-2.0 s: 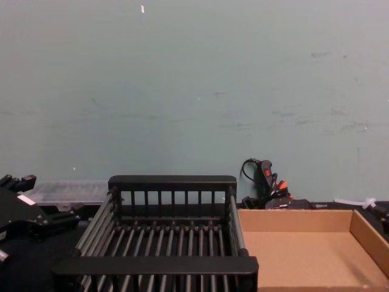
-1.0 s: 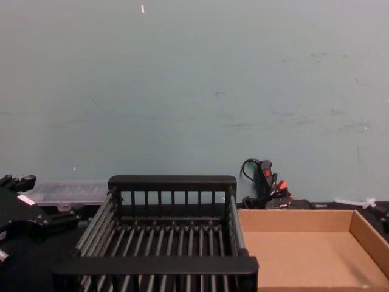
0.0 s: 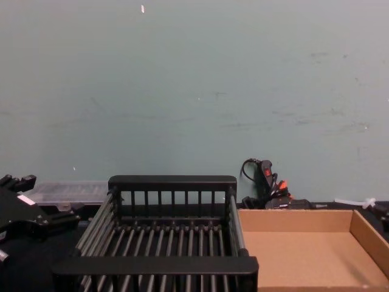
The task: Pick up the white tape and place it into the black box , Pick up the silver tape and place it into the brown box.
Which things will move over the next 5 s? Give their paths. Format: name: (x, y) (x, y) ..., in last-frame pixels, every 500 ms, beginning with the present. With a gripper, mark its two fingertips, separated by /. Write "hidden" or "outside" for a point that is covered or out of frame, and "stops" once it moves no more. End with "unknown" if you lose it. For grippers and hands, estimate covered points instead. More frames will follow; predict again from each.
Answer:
right gripper: (373, 211)/(388, 197) (374, 211)/(388, 197) (373, 221)/(388, 206) (381, 277)/(388, 259) outside outside outside outside outside outside outside

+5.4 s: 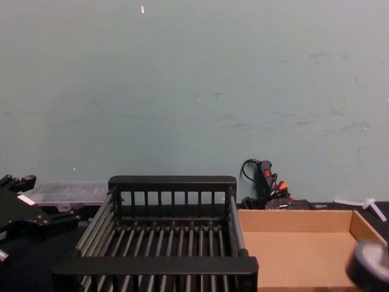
silver tape roll: (373, 267) (344, 205) (320, 180) (306, 212) (306, 223) (309, 248) stops
right gripper: (388, 255)/(388, 249) (357, 192)/(363, 187) (331, 167)/(339, 161) (316, 198)/(324, 192) (314, 208)/(322, 203) (306, 212)/(329, 198) (299, 214)/(336, 195) (296, 212)/(339, 191) (300, 201)/(343, 179) (309, 237)/(351, 202) (304, 291)/(331, 282)

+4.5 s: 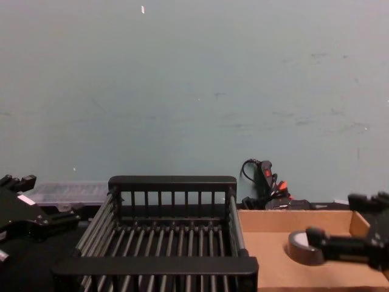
right gripper: (309, 237)/(351, 202) (304, 291)/(331, 282) outside outside outside outside outside outside outside outside (267, 282)/(275, 272)

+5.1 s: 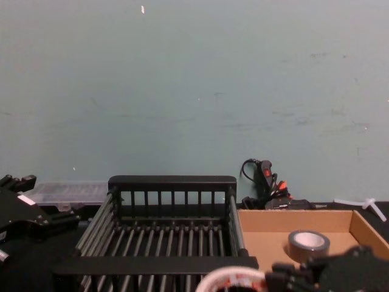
white tape roll: (237, 291) (216, 230) (195, 168) (194, 196) (192, 224) (190, 252) stops
right gripper: (267, 282)/(275, 272) (242, 217)/(249, 209) (216, 152)/(224, 147) (208, 165)/(219, 158) (201, 179)/(214, 169) (193, 192)/(209, 180) (181, 194)/(218, 176) (182, 189)/(224, 167) (230, 141)/(274, 128) (301, 149)/(348, 138) (343, 207)/(388, 193)

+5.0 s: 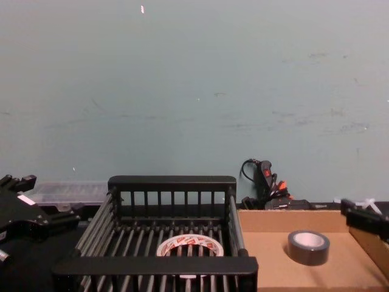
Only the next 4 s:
right gripper: (343, 207)/(388, 193) (342, 222)/(388, 207) stops

